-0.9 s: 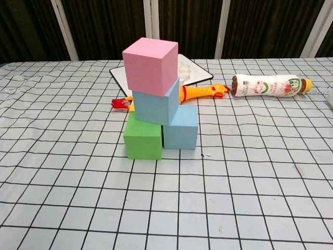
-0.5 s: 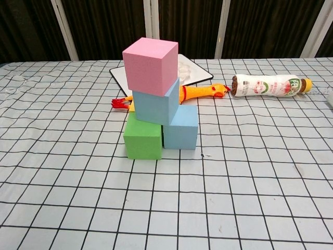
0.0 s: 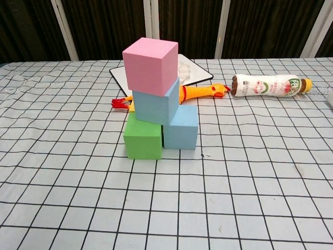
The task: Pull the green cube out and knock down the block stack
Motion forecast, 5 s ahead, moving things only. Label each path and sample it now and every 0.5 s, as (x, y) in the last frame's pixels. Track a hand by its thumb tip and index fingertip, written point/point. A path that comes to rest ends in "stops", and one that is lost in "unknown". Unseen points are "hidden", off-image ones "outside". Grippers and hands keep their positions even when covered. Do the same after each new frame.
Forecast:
green cube: (144, 136) (144, 136) (144, 136) (144, 136) (141, 132) (128, 115) (97, 94) (52, 105) (55, 123) stops
pink cube: (151, 66) (151, 66) (151, 66) (155, 65) (175, 61) (183, 63) (187, 64) stops
light blue cube: (156, 100) (156, 100) (156, 100) (160, 99) (177, 96) (184, 97) (188, 98) stops
light blue cube: (181, 127) (181, 127) (181, 127) (183, 127) (196, 129) (203, 130) (207, 131) stops
yellow cube: (147, 113) (147, 113) (147, 113) (151, 113) (168, 114) (174, 114) (178, 115) stops
five-fingered robot hand: outside outside (32, 147)/(65, 88) (93, 158)/(120, 103) (127, 153)/(148, 101) (116, 131)/(134, 89) (85, 109)/(104, 72) (40, 121)/(63, 84) (32, 131)/(63, 80) (91, 121)/(112, 70) (141, 122)/(153, 72)

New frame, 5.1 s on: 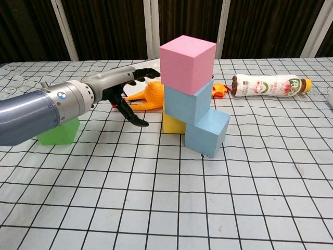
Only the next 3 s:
pink cube: (187, 64) (187, 64) (190, 62) (204, 155) (202, 176) stops
light blue cube: (188, 98) (188, 98) (189, 96) (176, 121) (163, 148) stops
orange rubber chicken: (170, 96) (171, 95) (176, 94) stops
five-fingered robot hand: (148, 124)/(160, 75) (168, 126)/(175, 79) (174, 115)/(180, 80) (167, 101)/(176, 68) (141, 79)/(153, 36) (118, 111)/(145, 52) outside

